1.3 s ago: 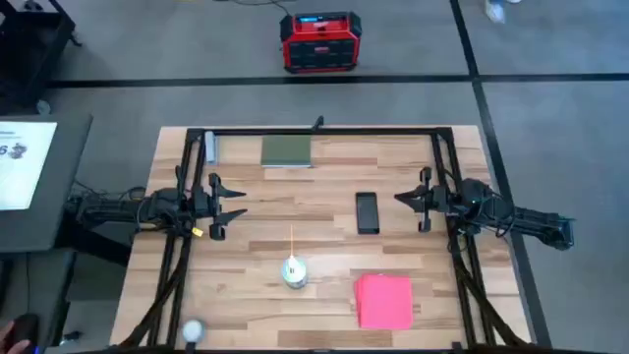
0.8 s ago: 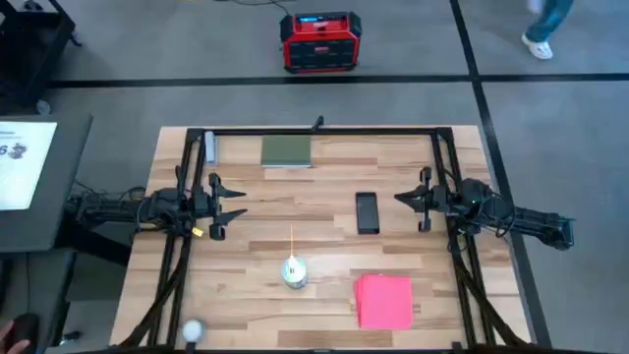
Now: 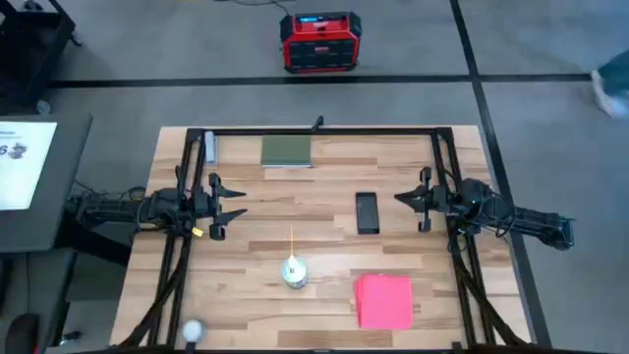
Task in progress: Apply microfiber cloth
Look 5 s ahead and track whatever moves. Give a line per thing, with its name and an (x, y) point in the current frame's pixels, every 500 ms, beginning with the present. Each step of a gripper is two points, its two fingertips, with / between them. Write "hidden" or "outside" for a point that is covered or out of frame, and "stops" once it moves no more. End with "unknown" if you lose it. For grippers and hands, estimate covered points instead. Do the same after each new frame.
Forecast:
left gripper: (247, 194)/(248, 209) (247, 193)/(248, 209) (247, 192)/(248, 208) (247, 192)/(248, 207) (244, 185)/(247, 199) (241, 202)/(241, 205) (271, 194)/(271, 198) (308, 194)/(307, 197) (336, 200)/(334, 203) (346, 203)/(344, 205) (362, 209)/(360, 212)

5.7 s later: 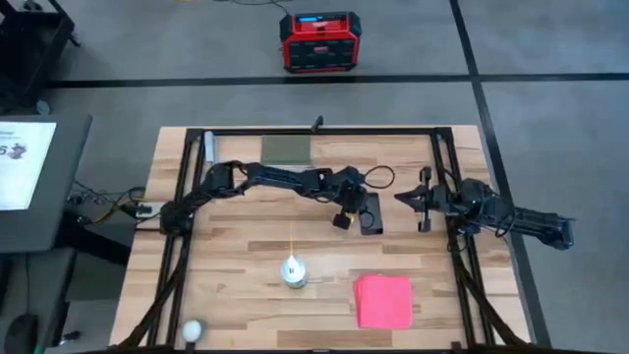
black smartphone: (371, 213) (362, 208) (359, 210) (349, 213) stops
left gripper: (369, 210)/(367, 213) (363, 205)/(361, 207) (360, 206)/(358, 209) (341, 201)/(339, 204) (308, 197)/(306, 200) (295, 185)/(294, 188) (301, 184)/(300, 189) (292, 186)/(295, 195) (291, 195)/(296, 200) (299, 201)/(303, 204) (307, 201)/(311, 204)
right gripper: (394, 196)/(394, 198) (394, 196)/(394, 198) (394, 196)/(394, 198) (394, 195)/(394, 196) (399, 189)/(399, 191) (399, 183)/(399, 186) (400, 178)/(400, 181) (387, 180)/(387, 182) (381, 185)/(381, 187) (377, 193)/(377, 196) (372, 197)/(373, 200)

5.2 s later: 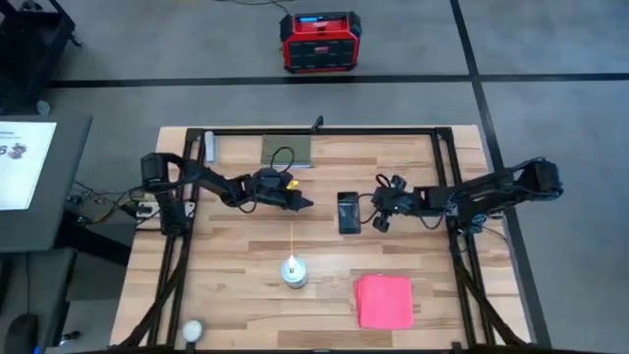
left gripper: (310, 202)/(313, 205) (309, 200)/(313, 204) (309, 199)/(313, 204) (310, 197)/(315, 203) (313, 197)/(318, 203) (316, 196)/(321, 203) (325, 199)/(330, 206) (331, 202)/(336, 208) stops
right gripper: (371, 199)/(371, 202) (366, 203)/(367, 206) (361, 207)/(362, 210) (357, 209)/(358, 212) (356, 209)/(357, 212) (355, 209)/(356, 212) (352, 209)/(353, 212) stops

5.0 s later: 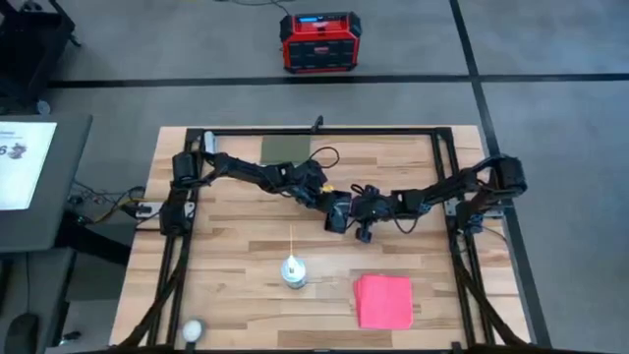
black smartphone: (338, 212) (336, 211) (338, 211) (339, 210) (335, 205) (309, 169) (278, 186) (271, 194) (279, 197) stops
left gripper: (334, 201)/(337, 208) (335, 202)/(338, 209) (336, 204)/(338, 211) (335, 205)/(336, 212) (334, 201)/(334, 207) (313, 171)/(312, 176) (284, 187)/(282, 191) (277, 196)/(275, 199) (285, 199)/(283, 201) stops
right gripper: (348, 208)/(349, 211) (345, 207)/(346, 210) (338, 200)/(338, 203) (345, 195)/(345, 198) (347, 193)/(347, 196) (346, 187)/(347, 189) (335, 208)/(336, 211) (321, 219)/(324, 228) (305, 224)/(313, 242) (299, 233)/(308, 251) (295, 237)/(303, 255)

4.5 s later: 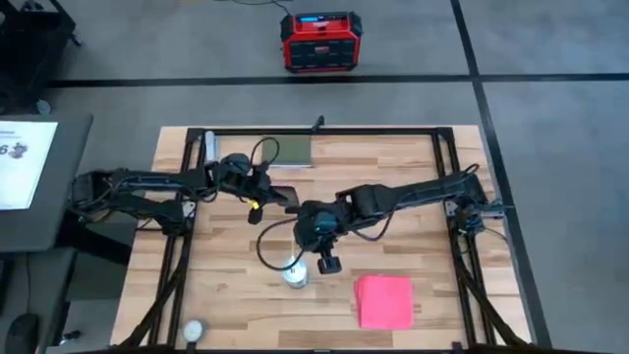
black smartphone: (280, 197) (281, 195) (282, 194) (272, 196) (271, 201) (270, 202) (268, 203) (264, 204) stops
left gripper: (288, 200)/(286, 202) (288, 198)/(286, 201) (289, 197)/(287, 200) (280, 199)/(278, 202) (278, 204)/(276, 206) (277, 205)/(275, 208) (275, 206)/(273, 208) (271, 207)/(269, 210) (267, 209)/(265, 212) stops
right gripper: (299, 233)/(308, 251) (295, 237)/(303, 255) (291, 242)/(299, 259) (291, 242)/(299, 258) (290, 242)/(297, 257) (289, 243)/(296, 258) stops

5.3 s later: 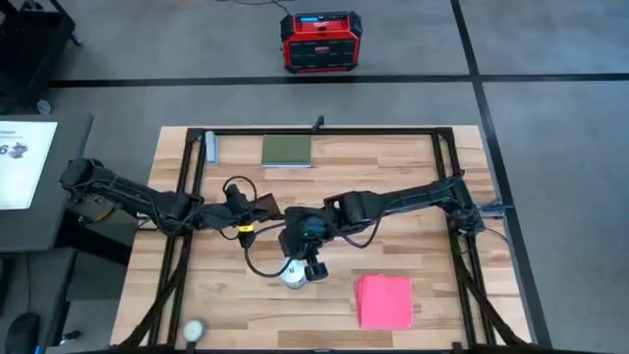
black smartphone: (261, 208) (261, 209) (261, 210) (258, 211) (261, 209) (272, 206) (285, 205) (289, 205) (289, 206) stops
pink microfiber cloth: (383, 302) (383, 302) (383, 302) (383, 302) (383, 302) (383, 302) (383, 302) (383, 302) (382, 302) (372, 292) (362, 281)
left gripper: (268, 211)/(266, 214) (268, 212)/(266, 215) (267, 213)/(265, 216) (265, 214)/(263, 217) (268, 211)/(266, 214) (279, 208)/(277, 211) (291, 207)/(289, 210) (295, 208)/(293, 211) (296, 209)/(294, 212) stops
right gripper: (287, 248)/(295, 263) (285, 246)/(293, 260) (284, 241)/(292, 257) (296, 224)/(302, 241) (332, 203)/(335, 217) (362, 224)/(364, 230) (375, 256)/(377, 258) (375, 278)/(380, 284) (371, 283)/(376, 290) (361, 275)/(364, 279) (355, 265)/(357, 267)

